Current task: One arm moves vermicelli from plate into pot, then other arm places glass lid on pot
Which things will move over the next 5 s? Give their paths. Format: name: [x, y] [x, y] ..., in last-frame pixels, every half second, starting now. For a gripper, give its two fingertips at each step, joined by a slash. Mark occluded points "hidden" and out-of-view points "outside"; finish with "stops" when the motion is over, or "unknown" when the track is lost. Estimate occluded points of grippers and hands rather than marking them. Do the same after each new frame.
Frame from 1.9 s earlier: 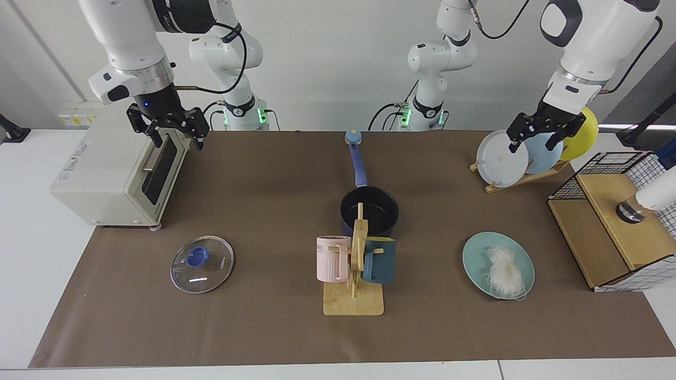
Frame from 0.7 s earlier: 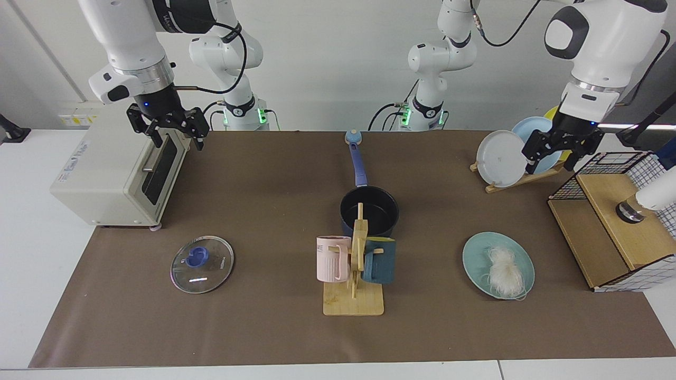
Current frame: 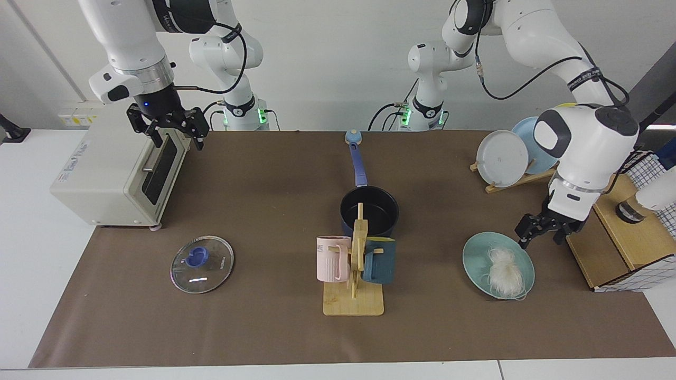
white vermicelli bundle: [506, 273] [506, 273] [506, 276] [507, 277] [517, 263] [499, 208] [401, 199] [375, 209] [367, 216] stops
robot's left gripper: [522, 246]/[554, 242] [494, 266]/[523, 263] [486, 275]/[513, 271] [495, 277]/[508, 275] [510, 262]/[522, 260] [492, 198]/[505, 196] [395, 195]/[407, 194] [367, 204]/[378, 204] [357, 217]/[367, 216] [363, 213]/[391, 210] [430, 182]/[462, 179]
robot's right gripper: [162, 146]/[200, 148] [162, 146]/[200, 148] [162, 146]/[200, 148] [162, 146]/[200, 148] [162, 146]/[200, 148] [163, 146]/[200, 148] [161, 143]/[199, 145] [167, 197]/[205, 198] [177, 248]/[213, 248] [185, 266]/[217, 265] [183, 262]/[215, 261]

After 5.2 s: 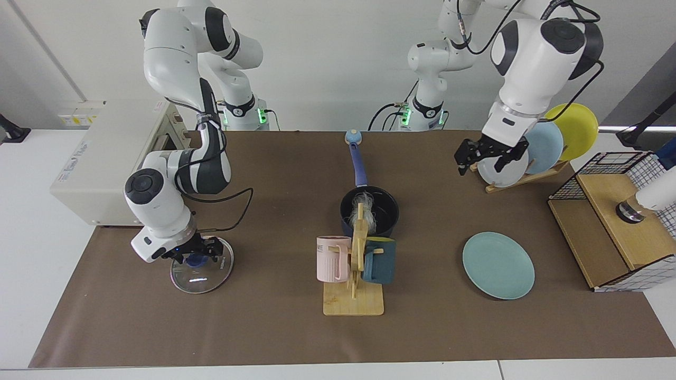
glass lid with blue knob: [202, 264] [202, 262] [209, 252] [253, 195] [324, 169] [358, 192] [365, 198] [366, 203] stops
robot's left gripper: [463, 173]/[496, 170] [494, 170]/[527, 168] stops
robot's right gripper: [184, 261]/[215, 260] [187, 262]/[208, 261] [194, 249]/[216, 248] [236, 190]/[260, 189] [314, 162]/[336, 162] [349, 186]/[369, 187] [360, 190]/[380, 192] [357, 198]/[376, 200] stops

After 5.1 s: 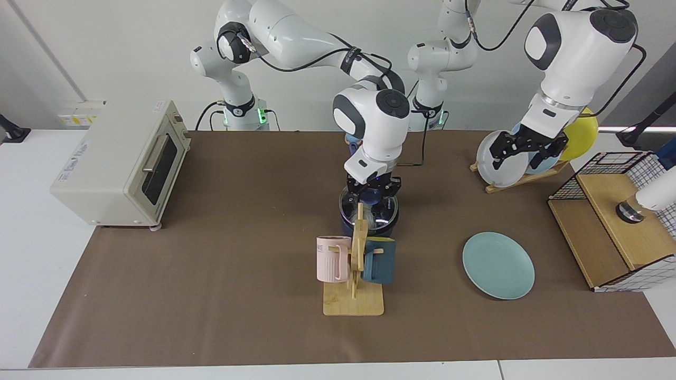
robot's right gripper: [360, 200]/[379, 202] [360, 201]/[380, 203] [360, 202]/[381, 203] [360, 204]/[380, 205] [360, 205]/[380, 205] [356, 203]/[387, 204] [354, 199]/[386, 200] [317, 161]/[354, 163] [241, 136]/[281, 137] [183, 150]/[221, 153] [160, 162]/[196, 165]

